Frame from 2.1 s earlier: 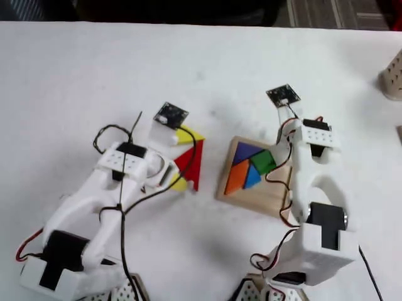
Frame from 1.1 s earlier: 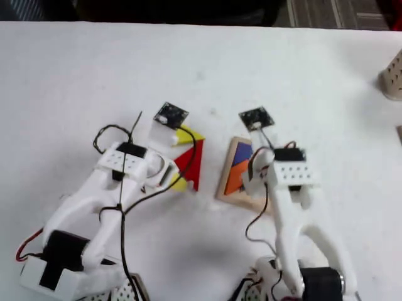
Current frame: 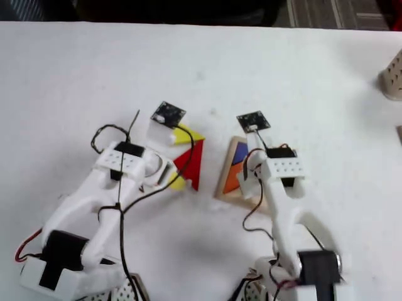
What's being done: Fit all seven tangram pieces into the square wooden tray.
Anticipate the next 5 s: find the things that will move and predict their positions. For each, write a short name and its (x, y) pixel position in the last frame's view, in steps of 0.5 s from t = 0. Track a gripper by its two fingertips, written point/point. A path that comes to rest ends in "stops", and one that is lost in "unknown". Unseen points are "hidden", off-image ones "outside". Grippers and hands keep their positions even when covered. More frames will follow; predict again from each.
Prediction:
left gripper: (183, 186)/(190, 182) (176, 172)/(183, 168) (190, 157)/(196, 151) (199, 156)/(200, 149) (208, 170)/(193, 154) (210, 177)/(187, 156) (205, 177)/(183, 155) (210, 164)/(187, 147) (211, 167)/(186, 149) (210, 174)/(187, 154) (208, 168)/(190, 157)
right gripper: (254, 181)/(259, 179) (284, 199)/(289, 199) (285, 204)/(290, 204) stops

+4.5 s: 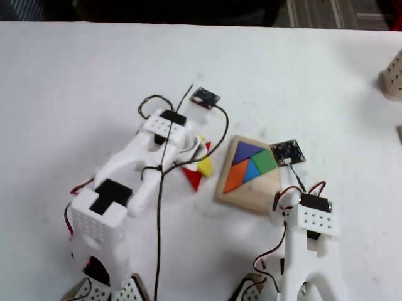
red triangle: (195, 164) (196, 165) (196, 165) (205, 180) (204, 187) (200, 191) (195, 189) (198, 161) (220, 167) (246, 182) (272, 198)
left gripper: (210, 174)/(187, 154) (208, 168)/(190, 157) (205, 162)/(193, 159) (213, 178)/(204, 175) (214, 187)/(207, 182) (214, 193)/(208, 186) (208, 191)/(203, 184) (206, 162)/(200, 158) (227, 165)/(220, 162) (254, 178)/(246, 176) (281, 191)/(271, 189)
right gripper: (284, 204)/(289, 205) (284, 204)/(289, 205) (284, 204)/(289, 205) (284, 204)/(289, 205) (284, 204)/(289, 205) (284, 204)/(289, 205) (284, 204)/(289, 205) (296, 204)/(301, 205) (322, 220)/(326, 222) (350, 240)/(354, 243) (378, 261)/(383, 264)

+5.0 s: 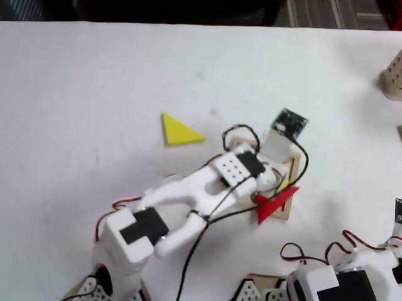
red triangle: (272, 198) (272, 198) (272, 198) (272, 198) (272, 198) (272, 196) (272, 193) (273, 187) (273, 186) (273, 186) (273, 181)
left gripper: (281, 191)/(271, 189) (232, 171)/(218, 166) (189, 155)/(174, 146) (176, 150)/(162, 142) (171, 148)/(157, 140) (171, 146)/(157, 140) stops
right gripper: (378, 261)/(383, 264) (368, 242)/(373, 246) (350, 227)/(355, 229) (299, 221)/(304, 222) (276, 221)/(281, 221) (275, 216)/(280, 216) (277, 209)/(282, 209) (278, 201)/(284, 201) (287, 201)/(292, 202) (290, 192)/(295, 194) (290, 180)/(295, 182)

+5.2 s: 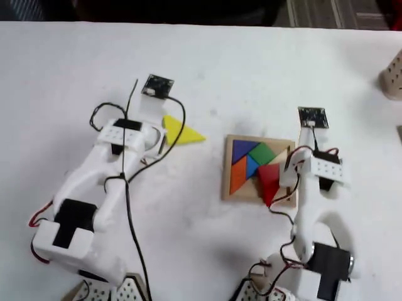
red triangle: (273, 179) (273, 177) (275, 178) (278, 178) (280, 176) (281, 173) (281, 171) (282, 170) stops
right gripper: (290, 176)/(295, 177) (293, 168)/(298, 169) (284, 175)/(289, 176) (275, 182)/(280, 182) (274, 187)/(279, 187) (276, 190)/(281, 190) (283, 189)/(288, 190) (294, 187)/(299, 189) (290, 187)/(296, 188) (294, 184)/(299, 186) (301, 175)/(306, 177)

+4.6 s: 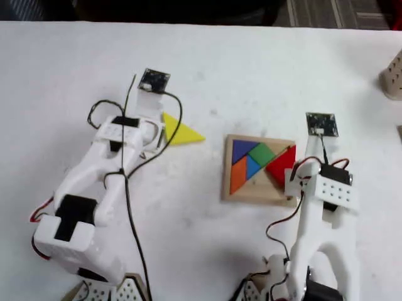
yellow triangle: (179, 132) (179, 132) (179, 132) (179, 132) (179, 132) (179, 132) (178, 136) (178, 140) (177, 144) (176, 148) (178, 149)
left gripper: (163, 139)/(152, 134) (163, 139)/(152, 134) (163, 139)/(152, 134) (163, 139)/(152, 134) (163, 139)/(152, 134) (163, 139)/(152, 134) (164, 140)/(154, 133) (164, 141)/(156, 131) (163, 145)/(157, 133) (157, 160)/(151, 146) (162, 162)/(151, 154)
right gripper: (295, 184)/(300, 185) (302, 173)/(307, 175) (291, 174)/(296, 176) (272, 181)/(278, 181) (270, 175)/(275, 175) (273, 176)/(278, 176) (274, 177)/(279, 177) stops

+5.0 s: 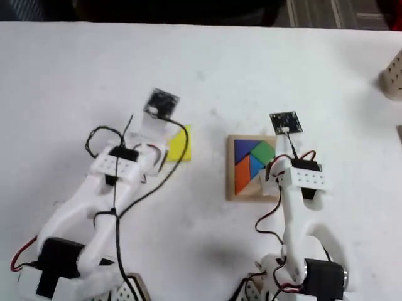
yellow triangle: (178, 149) (179, 147) (182, 145) (187, 144) (191, 144) (194, 147) (195, 153) (196, 158) (196, 158) (197, 158) (197, 149)
left gripper: (161, 163)/(150, 155) (179, 153)/(166, 147) (195, 145)/(180, 141) (202, 155)/(186, 146) (193, 154)/(178, 144) (184, 150)/(170, 143) (183, 156)/(170, 148) (186, 160)/(175, 150) (193, 163)/(185, 150) (198, 166)/(193, 151) (200, 159)/(197, 147)

